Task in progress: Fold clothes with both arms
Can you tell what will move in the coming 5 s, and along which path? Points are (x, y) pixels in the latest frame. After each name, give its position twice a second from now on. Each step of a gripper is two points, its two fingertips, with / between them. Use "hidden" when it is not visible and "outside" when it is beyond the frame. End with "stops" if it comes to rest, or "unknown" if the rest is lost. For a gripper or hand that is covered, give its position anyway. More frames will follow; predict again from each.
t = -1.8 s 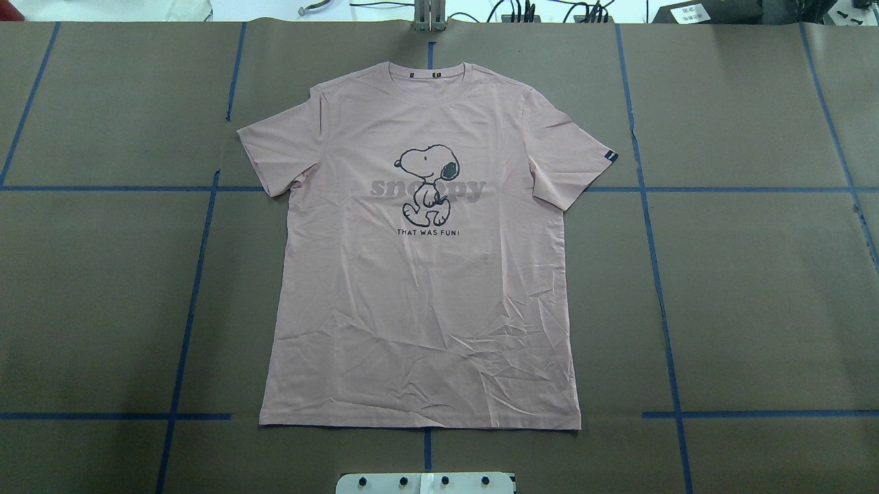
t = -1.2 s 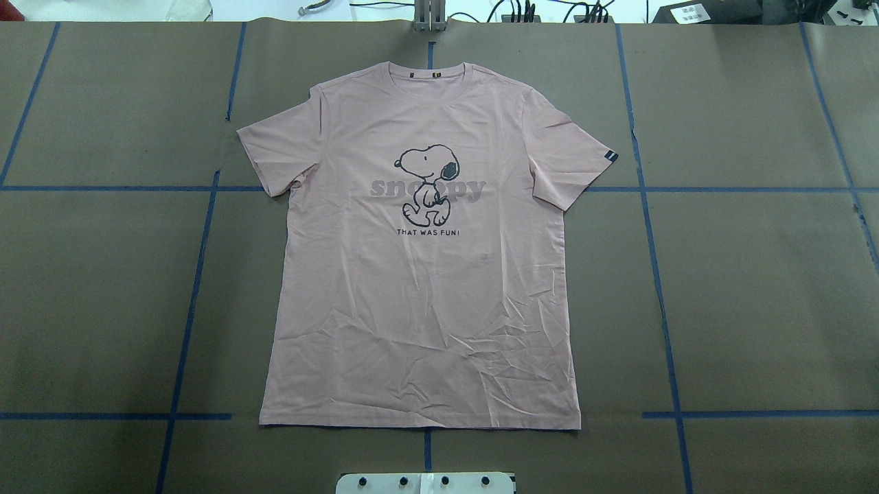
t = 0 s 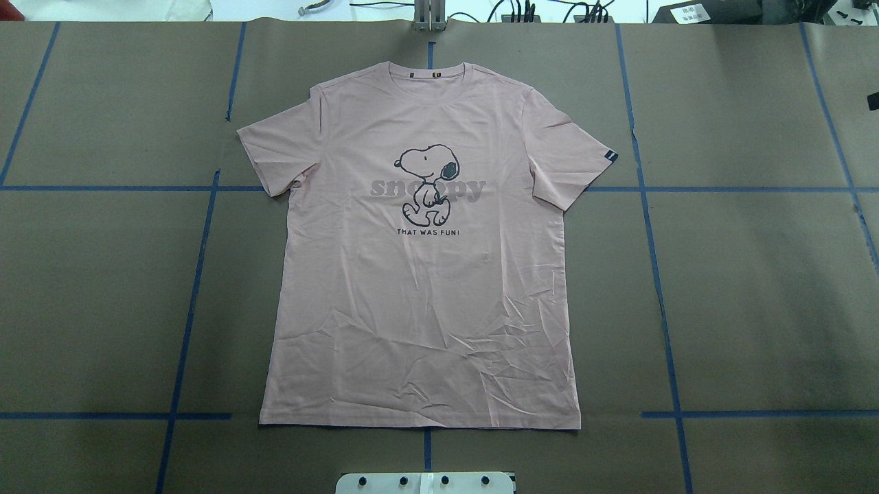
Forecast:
robot's left gripper: outside outside/(15, 88) (23, 72)/(66, 94) (29, 73)/(72, 94) stops
robot's right gripper: (861, 103)/outside (679, 77)/(730, 78) (608, 96)/(640, 99) (593, 125)/(621, 127) (592, 139)/(619, 140) (599, 146)/(626, 146) (599, 149)/(625, 150) (598, 153)/(622, 153) (601, 154)/(615, 155) (594, 145)/(595, 145) (550, 133)/(551, 133)

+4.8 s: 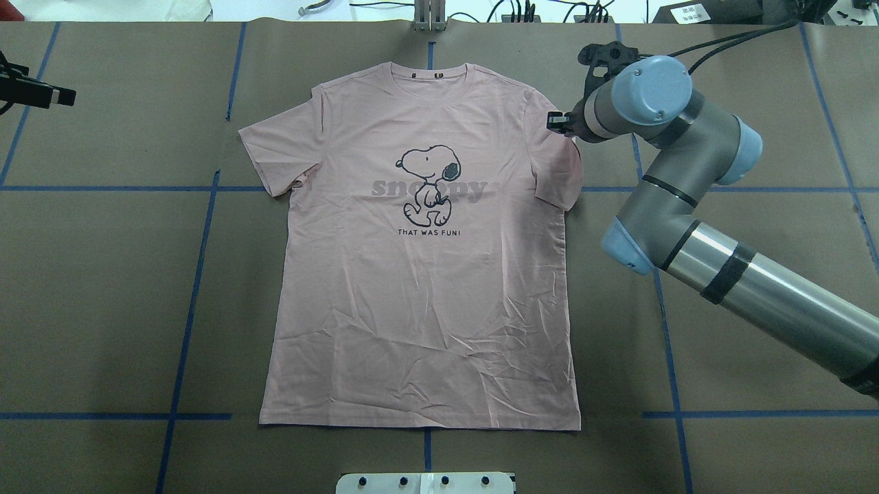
robot's left gripper: (32, 76)/(75, 98) (32, 78)/(74, 99) (32, 78)/(74, 100) (40, 83)/(82, 104) (106, 97)/(148, 107) (172, 105)/(206, 108) (218, 122)/(247, 123) (226, 125)/(252, 126) (232, 128)/(255, 129) (239, 132)/(256, 133) (250, 133)/(250, 133)
robot's right gripper: (567, 133)/(568, 133) (522, 136)/(523, 136) (507, 142)/(509, 142) (483, 124)/(522, 129) (557, 90)/(608, 90) (652, 100)/(703, 94) (661, 104)/(713, 98) stops

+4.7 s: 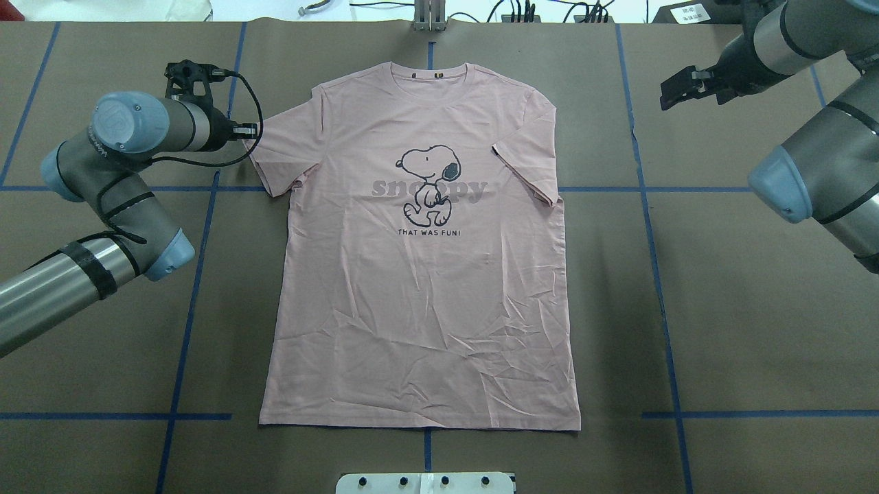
robot's left gripper: (244, 133)/(252, 134) (253, 130)/(253, 130) (243, 128)/(243, 128) (249, 130)/(249, 130) (299, 137)/(299, 137) (338, 124)/(339, 124) (346, 130)/(356, 129) (319, 146)/(367, 145) (294, 206)/(346, 207) (284, 305)/(335, 302) (269, 373)/(296, 371)
robot's right gripper: (663, 105)/(715, 99) (663, 105)/(715, 100) (663, 105)/(714, 99) (662, 104)/(714, 99) (662, 105)/(713, 100) (659, 108)/(711, 102) (657, 107)/(708, 101) (612, 128)/(664, 126) (540, 222)/(596, 230) (537, 325)/(590, 336) (535, 347)/(590, 357)

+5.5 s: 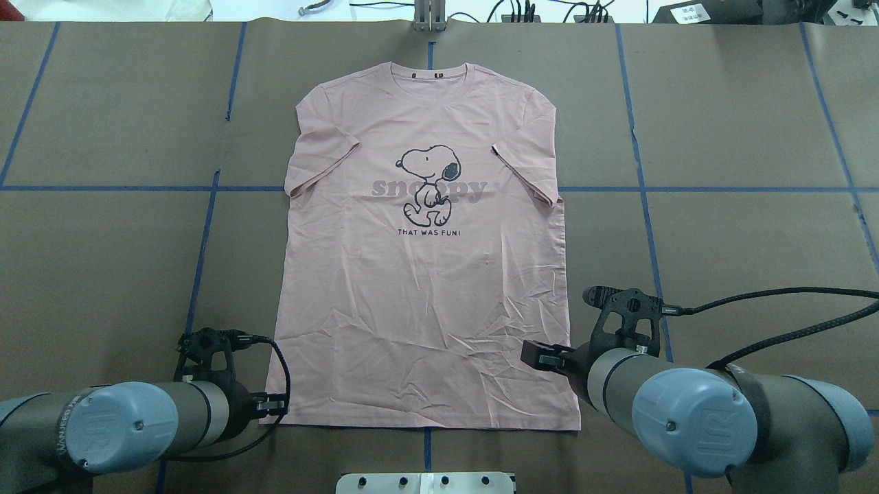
robot's left gripper: (256, 400)/(284, 398) (256, 404)/(282, 403) (268, 409)/(273, 409) (272, 414)/(273, 414) (275, 414)/(277, 414) stops
robot's right gripper: (535, 348)/(589, 359) (535, 348)/(589, 359) (535, 348)/(590, 359) (535, 353)/(589, 363) (537, 381)/(578, 391) (544, 401)/(580, 408) (558, 405)/(588, 411) (563, 409)/(584, 413) (566, 412)/(581, 414) (570, 414)/(572, 415) (590, 411)/(591, 411)

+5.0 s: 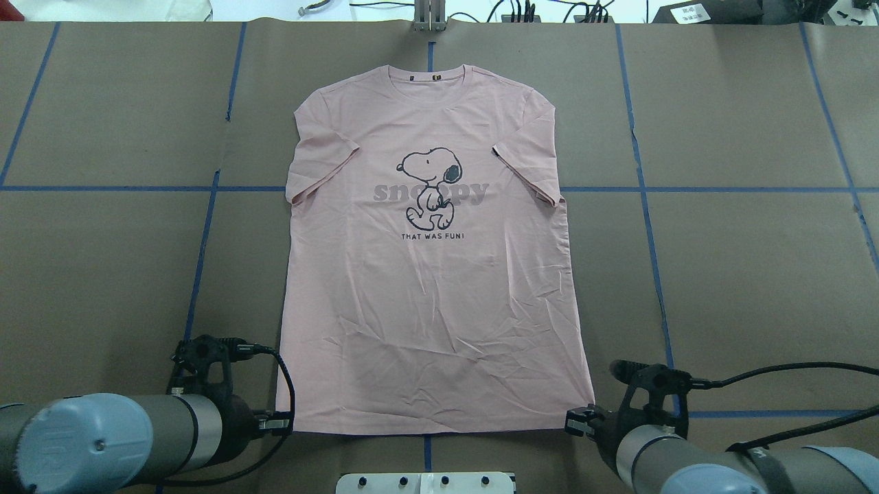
pink Snoopy T-shirt: (430, 258) (429, 326) (424, 295) (420, 263) (419, 250) stops
robot's left gripper: (279, 417)/(281, 417) (237, 464)/(239, 464) (243, 384)/(245, 384) (242, 236)/(243, 236) (253, 180)/(254, 180) (264, 172)/(265, 172) (270, 176)/(271, 176) (263, 179)/(283, 181) (218, 196)/(270, 202) (238, 283)/(289, 280) (273, 335)/(299, 332)
robot's right gripper: (588, 411)/(589, 411) (650, 443)/(651, 443) (631, 383)/(633, 384) (572, 232)/(573, 232) (559, 156)/(559, 156) (538, 146)/(539, 146) (540, 153)/(541, 153) (531, 163)/(543, 164) (530, 165)/(575, 162) (543, 171)/(594, 167) (544, 172)/(596, 168)

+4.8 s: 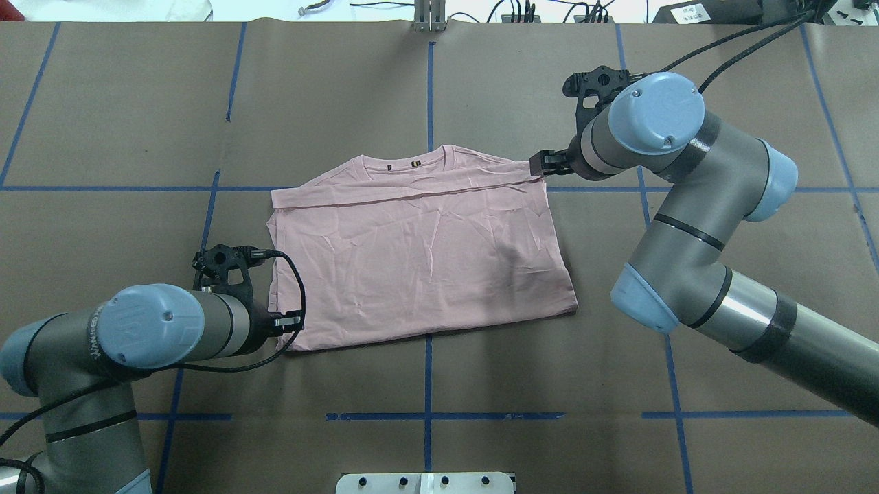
robot's left gripper: (269, 325)/(298, 322) (275, 345)/(301, 342) (273, 347)/(298, 345) (284, 349)/(290, 348) (277, 333)/(277, 333) (254, 301)/(254, 301) (252, 299)/(275, 300) (261, 325)/(299, 325) (272, 338)/(305, 338) stops

